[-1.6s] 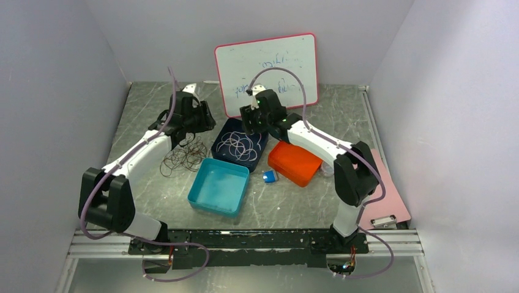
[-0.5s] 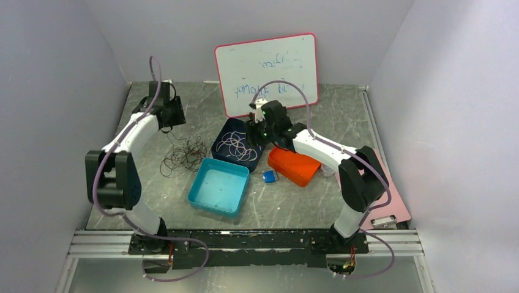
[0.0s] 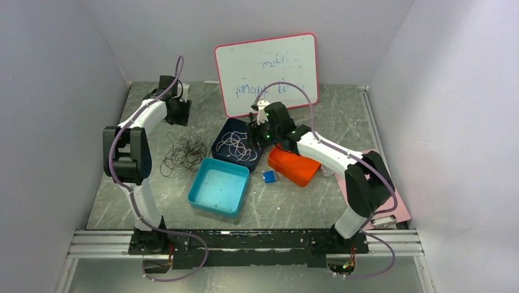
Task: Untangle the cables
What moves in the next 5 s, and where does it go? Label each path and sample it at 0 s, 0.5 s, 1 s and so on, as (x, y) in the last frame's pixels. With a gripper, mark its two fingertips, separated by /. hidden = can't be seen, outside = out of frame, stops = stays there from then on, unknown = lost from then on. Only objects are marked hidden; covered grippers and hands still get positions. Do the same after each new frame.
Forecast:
white cable: (185, 148) (185, 148) (185, 148) (185, 146) (183, 138) (178, 123) (168, 107) (156, 90) (142, 73) (137, 61) (142, 56)
robot's left gripper: (176, 123)/(187, 125) (178, 120)/(187, 124) (182, 123)/(187, 125) (183, 122)/(183, 123) (170, 95)/(170, 95) (159, 88)/(159, 88) (148, 76)/(149, 76) (133, 51)/(133, 51) outside outside outside
robot's right gripper: (247, 145)/(258, 139) (247, 146)/(259, 141) (248, 147)/(259, 141) (248, 146)/(259, 141) (246, 137)/(258, 131) (216, 123)/(228, 115) (175, 129)/(186, 116) (164, 130)/(170, 122) (171, 154)/(175, 149) (176, 168)/(182, 160) (178, 144)/(187, 131)

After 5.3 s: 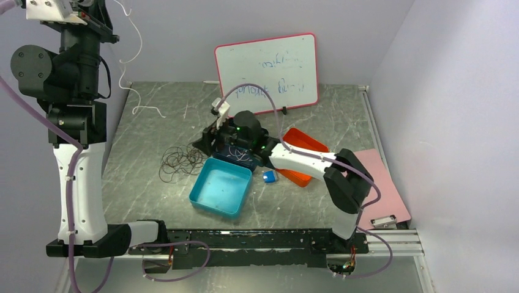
white cable: (134, 69) (150, 55) (158, 76) (160, 72) (161, 70) (162, 70) (163, 71) (187, 75) (212, 81) (225, 105) (237, 128)
robot's left gripper: outside (115, 3)/(116, 4) (131, 16)/(131, 16) (139, 22)/(140, 22) (140, 23)/(141, 23) (142, 23)/(142, 23) (142, 24)/(143, 24) (146, 30)/(147, 30) (188, 63)/(188, 63) (213, 108)/(213, 108) (231, 130)/(232, 130)
robot's right gripper: (193, 143)/(204, 131) (198, 124)/(209, 111) (183, 108)/(192, 96) (173, 107)/(182, 96) (170, 110)/(179, 99) (170, 107)/(172, 104) (172, 106)/(172, 106) (191, 101)/(191, 101) (224, 98)/(224, 98) (234, 120)/(234, 120) (242, 129)/(242, 129)

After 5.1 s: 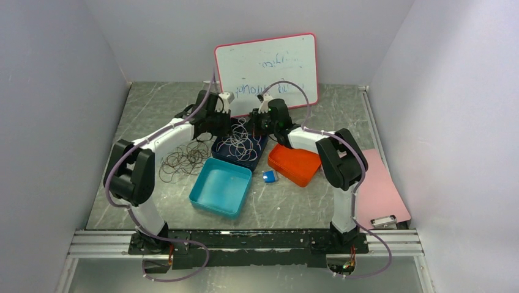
robot's left gripper: (233, 134)/(234, 134) (231, 139)/(232, 139) (228, 138)/(235, 140) (216, 125)/(228, 127) (193, 121)/(207, 121) (171, 125)/(184, 121) (169, 129)/(180, 125) (169, 131)/(181, 126) (170, 135)/(181, 130) stops
robot's right gripper: (243, 128)/(244, 128) (249, 119)/(255, 118) (253, 126)/(258, 124) (252, 128)/(258, 126) (260, 120)/(268, 118) (267, 124)/(276, 122) (265, 126)/(274, 124) (237, 139)/(243, 136) (223, 153)/(223, 153) (229, 154)/(230, 154) (236, 156)/(237, 155)

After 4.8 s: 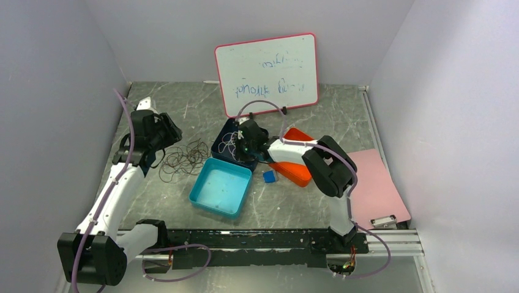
thin black cable: (185, 156) (185, 156) (185, 156) (184, 153) (176, 135) (170, 121) (171, 118) (172, 101) (161, 91) (153, 67) (147, 57)
robot's left gripper: (170, 136)/(180, 131) (169, 147)/(183, 142) (172, 154)/(183, 151) (178, 150)/(179, 149) (159, 109)/(160, 109) (155, 98)/(155, 98) (169, 93)/(169, 93) (162, 70)/(162, 70) (148, 50)/(149, 50) (135, 31)/(136, 31) (107, 14)/(107, 14)
robot's right gripper: (236, 157)/(236, 157) (229, 146)/(234, 143) (230, 150)/(235, 148) (231, 151)/(235, 148) (226, 142)/(235, 136) (189, 132)/(201, 118) (162, 105)/(174, 89) (164, 117)/(167, 113) (162, 125)/(165, 121) (167, 139)/(171, 132) (179, 136)/(190, 120)

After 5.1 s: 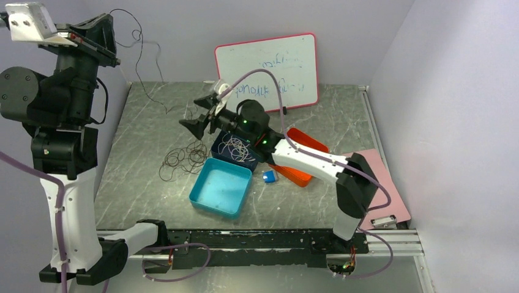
thin black cable: (145, 60) (138, 45) (171, 56) (224, 65) (273, 82) (291, 114) (297, 131) (296, 138) (296, 146) stops
robot's left gripper: (108, 14)/(109, 14) outside (139, 1)/(140, 1) (212, 26)/(212, 26) (274, 57)/(274, 57) (297, 83)/(297, 83) (299, 100)/(299, 100) (311, 134)/(312, 134) (302, 146)/(306, 149) (292, 126)/(309, 138) (290, 114)/(307, 126)
robot's right gripper: (180, 121)/(193, 102) (197, 143)/(209, 124) (247, 124)/(265, 113) (312, 104)/(332, 109) (341, 110)/(361, 120) (347, 116)/(367, 127) (344, 118)/(365, 129) (343, 120)/(364, 130) (341, 122)/(362, 132) (338, 122)/(358, 131) (329, 123)/(349, 130)

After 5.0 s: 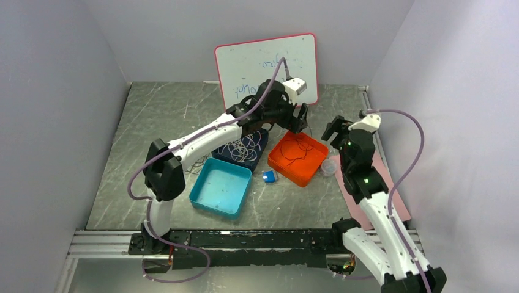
robot's left gripper: (290, 114)/(307, 126) (240, 116)/(259, 122) (215, 126)/(236, 129) (218, 128)/(237, 130) (219, 129)/(238, 130) (219, 129)/(238, 131) (218, 131)/(237, 132) (203, 127)/(222, 126) (166, 156)/(184, 149) (168, 159)/(181, 155) (177, 148)/(183, 146)
robot's right gripper: (329, 123)/(349, 130) (306, 118)/(322, 121) (300, 124)/(305, 125) (296, 149)/(297, 149) (295, 157)/(296, 157) (299, 135)/(305, 135) (299, 132)/(307, 132) (277, 123)/(286, 121) (269, 132)/(277, 128) stops

